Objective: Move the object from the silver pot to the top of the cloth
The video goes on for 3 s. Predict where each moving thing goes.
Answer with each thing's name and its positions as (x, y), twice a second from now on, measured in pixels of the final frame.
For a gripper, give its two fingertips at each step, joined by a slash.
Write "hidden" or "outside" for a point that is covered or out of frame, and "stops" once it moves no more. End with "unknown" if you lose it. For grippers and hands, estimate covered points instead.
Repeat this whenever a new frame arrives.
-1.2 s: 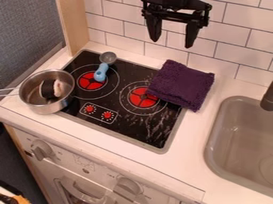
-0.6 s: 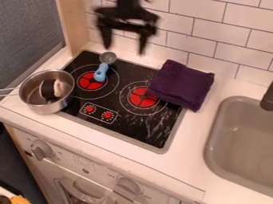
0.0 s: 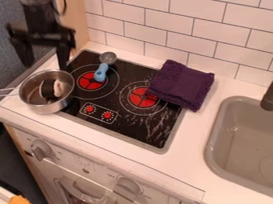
toy sushi roll: (51, 89) (50, 89) (47, 90) (59, 61) (128, 52) (186, 58) (181, 73)
black robot gripper: (29, 66)/(63, 69) (28, 84)/(59, 89) (28, 92)/(59, 92) (45, 66)/(67, 64) (115, 55)/(136, 55) (171, 59)/(194, 62) (155, 62)/(184, 72)

